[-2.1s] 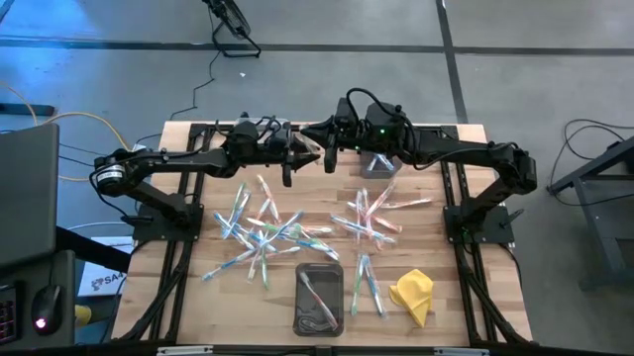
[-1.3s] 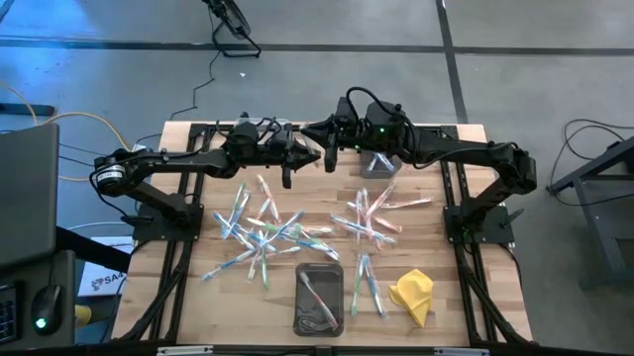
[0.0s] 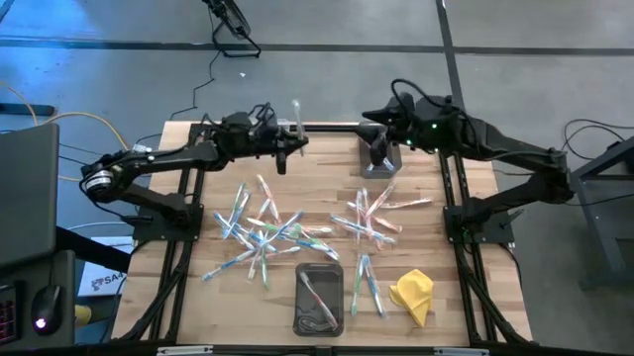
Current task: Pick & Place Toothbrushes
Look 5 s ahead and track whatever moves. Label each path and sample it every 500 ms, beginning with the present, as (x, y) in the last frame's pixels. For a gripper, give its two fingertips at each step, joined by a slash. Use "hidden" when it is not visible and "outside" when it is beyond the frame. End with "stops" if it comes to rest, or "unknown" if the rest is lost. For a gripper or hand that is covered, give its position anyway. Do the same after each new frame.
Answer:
green wrapped toothbrush: (299, 127) (275, 116) (263, 121) (257, 131) (260, 140) (262, 142) (263, 144) (263, 144) hidden hidden hidden
robot's left gripper: (307, 139)/(307, 140) (274, 124)/(275, 125) (255, 126)/(256, 127) (255, 128)/(256, 129) (257, 138)/(258, 139) (255, 135)/(259, 139) (255, 135)/(262, 140) (271, 139)/(275, 142) (298, 146)/(300, 148) (317, 152)/(318, 154) (313, 145)/(314, 147)

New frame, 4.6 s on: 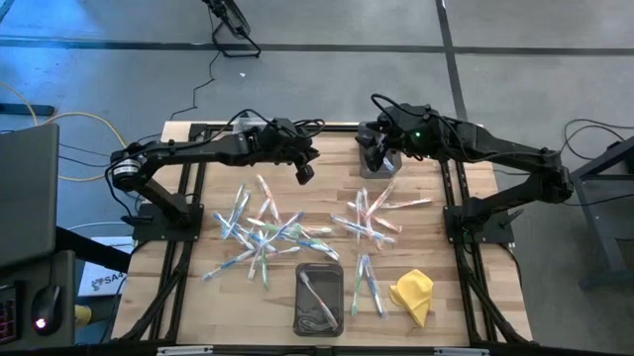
robot's left gripper: (317, 152)/(318, 154) (311, 144)/(312, 146) (301, 140)/(303, 142) (301, 140)/(302, 142) (301, 142)/(302, 144) (299, 145)/(300, 147) stops
robot's right gripper: (356, 138)/(366, 127) (359, 136)/(365, 128) (366, 157)/(367, 155) (381, 178)/(382, 178) (381, 184)/(381, 183) (380, 188)/(381, 188) (380, 193)/(380, 193) (379, 190)/(379, 190) (378, 206)/(378, 200) (373, 212)/(373, 199) (373, 209)/(372, 204)

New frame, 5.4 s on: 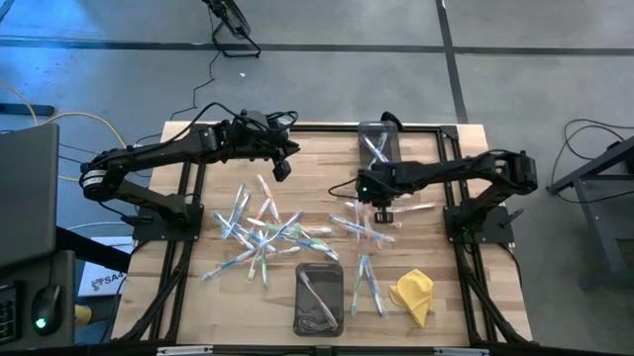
orange wrapped toothbrush: (378, 199) (368, 165) (361, 156) (357, 150) (356, 151) (349, 151) (335, 152) (324, 153) stops
robot's left gripper: (298, 146)/(299, 148) (298, 146)/(299, 148) (298, 146)/(299, 148) (297, 143)/(298, 145) (309, 145)/(312, 151) (325, 152)/(326, 161) (334, 155)/(333, 165) (333, 158)/(332, 168) (332, 162)/(332, 165) stops
robot's right gripper: (373, 198)/(373, 197) (355, 169)/(355, 168) (350, 146)/(351, 145) (350, 146)/(351, 145) (350, 145)/(350, 144) (344, 147)/(344, 146) (326, 150)/(326, 149) (318, 149)/(319, 148) stops

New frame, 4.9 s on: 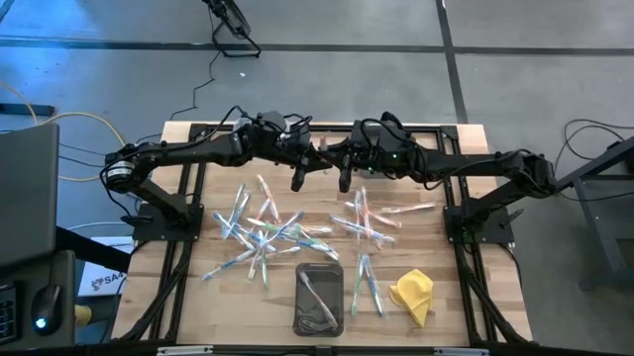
orange wrapped toothbrush: (325, 152) (324, 155) (322, 161) (324, 186) (326, 210) (326, 235) (314, 253) (317, 268) (321, 285) (319, 298) (317, 302)
robot's left gripper: (332, 164)/(332, 165) (331, 165)/(331, 166) (328, 169)/(328, 170) (328, 175)/(328, 176) (332, 209)/(332, 210) (326, 248)/(326, 249) (318, 269)/(319, 270) (329, 270)/(329, 270) (324, 284)/(325, 285) (321, 296)/(322, 297) (317, 300)/(318, 300)
robot's right gripper: (318, 152)/(319, 150) (317, 154)/(319, 148) (327, 166)/(332, 150) (371, 170)/(373, 158) (377, 175)/(380, 166) (376, 175)/(379, 169) (377, 164)/(381, 157) (380, 159)/(384, 152) (387, 152)/(392, 145) (389, 144)/(395, 139) (389, 144)/(395, 138)

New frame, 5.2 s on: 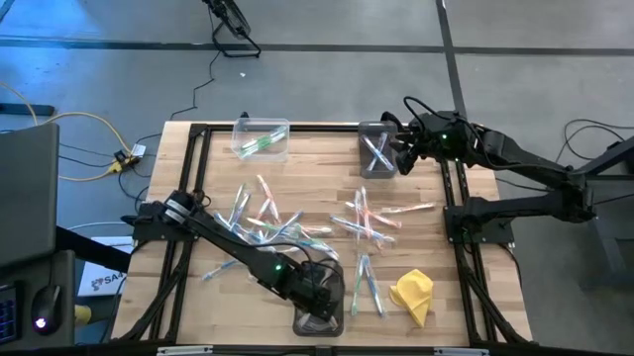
robot's left gripper: (317, 305)/(319, 305) (314, 301)/(323, 306) (326, 283)/(332, 287) (347, 250)/(348, 251) (357, 194)/(357, 194) (350, 172)/(350, 172) (319, 182)/(319, 182) (313, 203)/(313, 203) (323, 180)/(323, 180) stops
robot's right gripper: (389, 144)/(395, 138) (389, 144)/(395, 138) (394, 169)/(397, 162) (395, 182)/(397, 175) (403, 196)/(406, 190) (391, 197)/(395, 191) (375, 190)/(379, 184) (376, 191)/(380, 187) (369, 195)/(376, 193) (362, 202)/(367, 200) (364, 200)/(367, 198)

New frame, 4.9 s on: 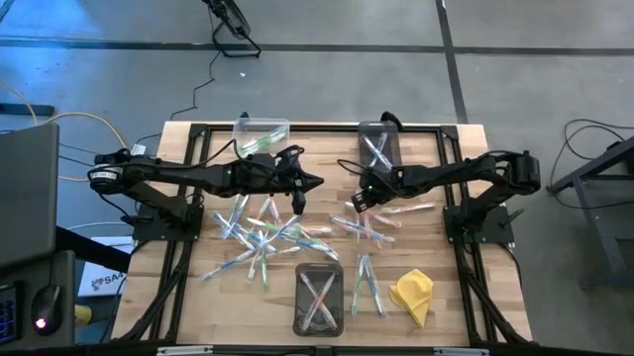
pink wrapped toothbrush: (368, 214) (368, 214) (368, 214) (368, 214) (368, 214) (368, 214) (368, 211) (367, 197) (367, 179) (366, 165) (366, 166)
blue wrapped toothbrush: (363, 229) (363, 229) (363, 229) (362, 229) (361, 228) (358, 228) (352, 230) stops
robot's right gripper: (363, 199)/(366, 198) (363, 198)/(367, 197) (364, 197)/(369, 195) (360, 199)/(367, 197) (360, 201)/(365, 198) (362, 208)/(366, 205) (363, 206)/(364, 205) (360, 203)/(360, 202) (359, 175)/(360, 174) (361, 164)/(362, 163) (361, 164)/(362, 163)

